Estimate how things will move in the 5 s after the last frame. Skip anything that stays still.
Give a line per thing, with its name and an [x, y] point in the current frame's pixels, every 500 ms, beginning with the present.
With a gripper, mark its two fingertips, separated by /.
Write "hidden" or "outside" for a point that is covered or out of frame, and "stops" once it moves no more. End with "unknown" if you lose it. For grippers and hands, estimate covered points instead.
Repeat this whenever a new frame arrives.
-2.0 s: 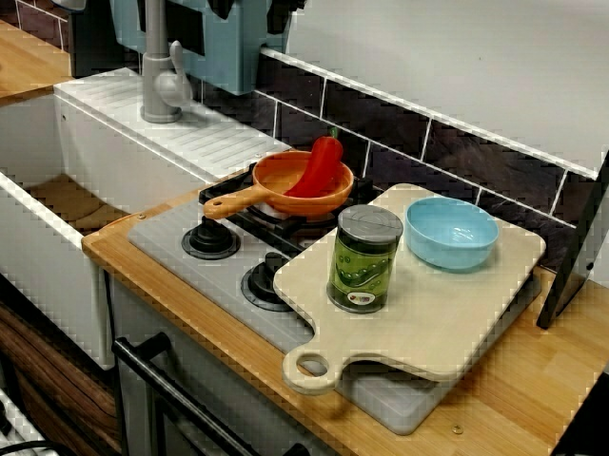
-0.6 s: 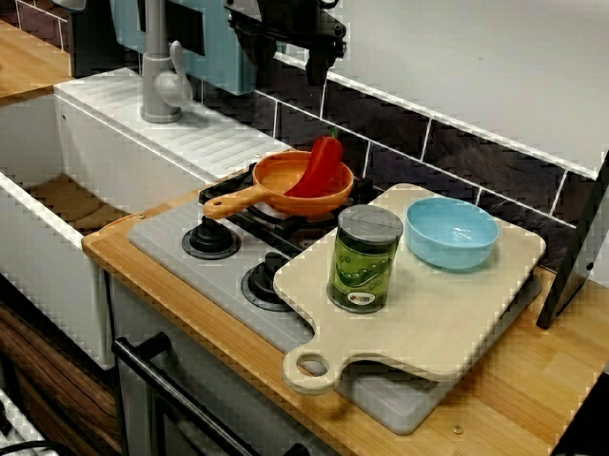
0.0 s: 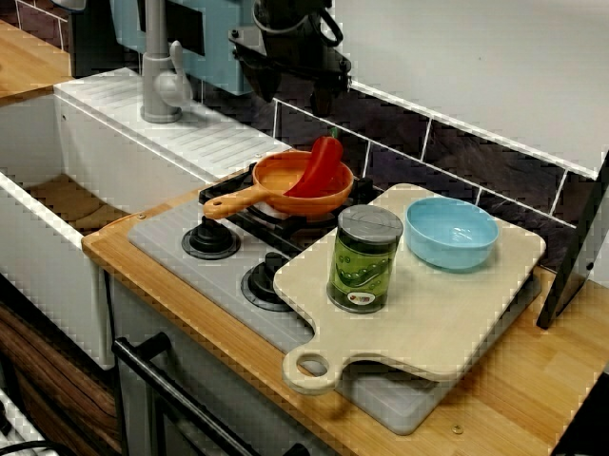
red chili pepper: [317, 169] [317, 169] [317, 169] [313, 168] [305, 167] [305, 166] [305, 165] [305, 165] [305, 165] [302, 168] [294, 166]
black robot gripper: [266, 101]/[322, 116] [278, 123]/[333, 141] [284, 141]/[337, 159] [281, 146]/[334, 162] [274, 152]/[328, 167] [273, 150]/[327, 164] [276, 150]/[330, 164] [279, 153]/[333, 167] [280, 155]/[333, 168] [275, 166]/[326, 180] [282, 168]/[317, 180]

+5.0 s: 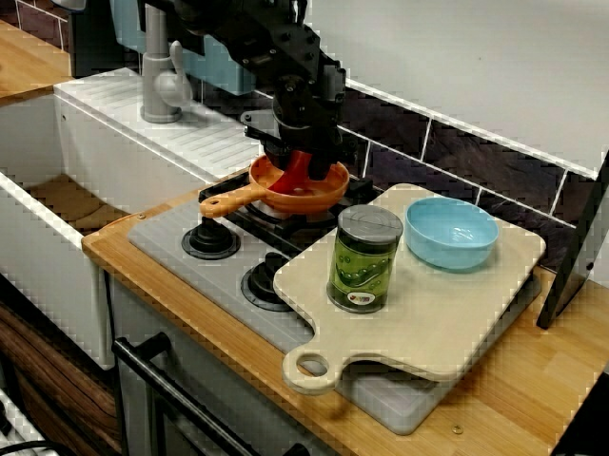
red chili pepper: [294, 166] [290, 156] [293, 123] [308, 100] [343, 98] [376, 109] [397, 137] [417, 169] [433, 189] [447, 190] [460, 191]
black robot gripper: [282, 168]/[317, 180] [277, 158]/[313, 169] [281, 127]/[318, 137] [296, 104]/[334, 112] [333, 101]/[372, 110] [367, 109]/[408, 121] [388, 136]/[430, 150] [407, 168]/[450, 182] [424, 188]/[466, 203] [436, 190]/[477, 205] [448, 193]/[488, 208]

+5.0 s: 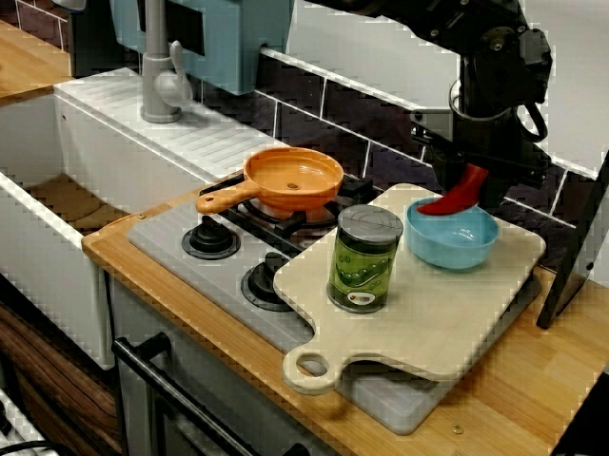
red chili pepper: [460, 191] [444, 189] [433, 191] [440, 200] [453, 210] [455, 215] stops
black robot gripper: [448, 193]/[488, 208] [432, 191]/[474, 206] [422, 192]/[464, 207] [422, 199]/[470, 217] [423, 203]/[482, 228] [417, 191]/[479, 217] [393, 155]/[453, 178] [355, 132]/[411, 154] [306, 79]/[356, 101] [259, 51]/[300, 79] [215, 53]/[254, 84]

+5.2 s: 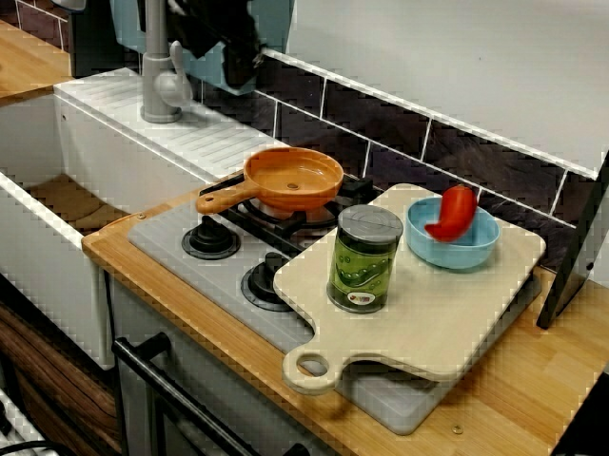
black robot gripper: [198, 57]/[236, 88] [178, 79]/[212, 111] [186, 102]/[218, 132] [193, 125]/[224, 153] [201, 152]/[232, 182] [207, 176]/[239, 209] [211, 181]/[243, 213] [216, 181]/[249, 213] [219, 182]/[252, 213] [219, 186]/[251, 216] [220, 188]/[250, 215]

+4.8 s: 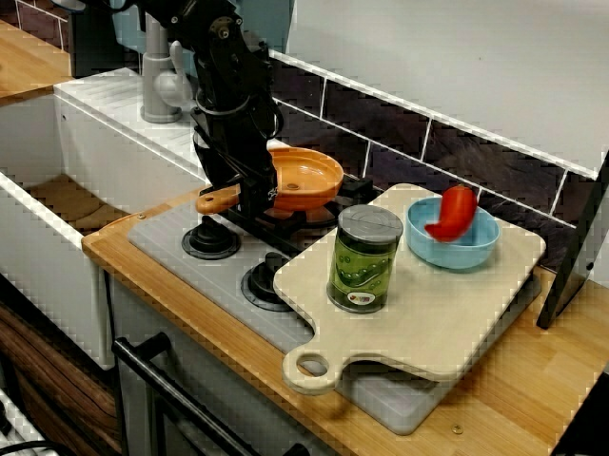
orange frying pan: [281, 181] [281, 176] [281, 171] [281, 166] [280, 155] [281, 128] [282, 105] [284, 69] [291, 35] [296, 6] [297, 0]
black robot gripper: [219, 189]/[250, 218] [222, 185]/[249, 211] [225, 182]/[248, 205] [229, 178]/[248, 198] [229, 166]/[248, 185] [228, 139]/[248, 157] [226, 113]/[246, 131] [229, 79]/[248, 97] [234, 47]/[253, 65] [238, 17]/[257, 35] [240, 0]/[258, 9]

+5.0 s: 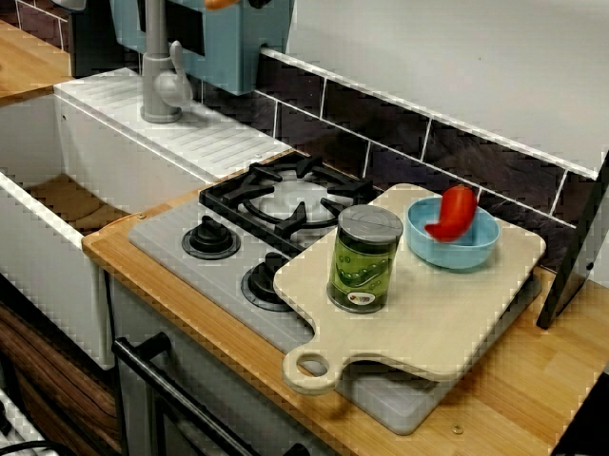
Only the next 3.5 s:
orange frying pan: [297, 0] [294, 0] [289, 0] stops
black robot gripper: [240, 0]/[258, 9] [244, 7]/[261, 23] [240, 6]/[258, 21] [235, 2]/[253, 16] [231, 0]/[249, 13] [228, 0]/[246, 14] [227, 0]/[245, 14] [230, 1]/[248, 19]

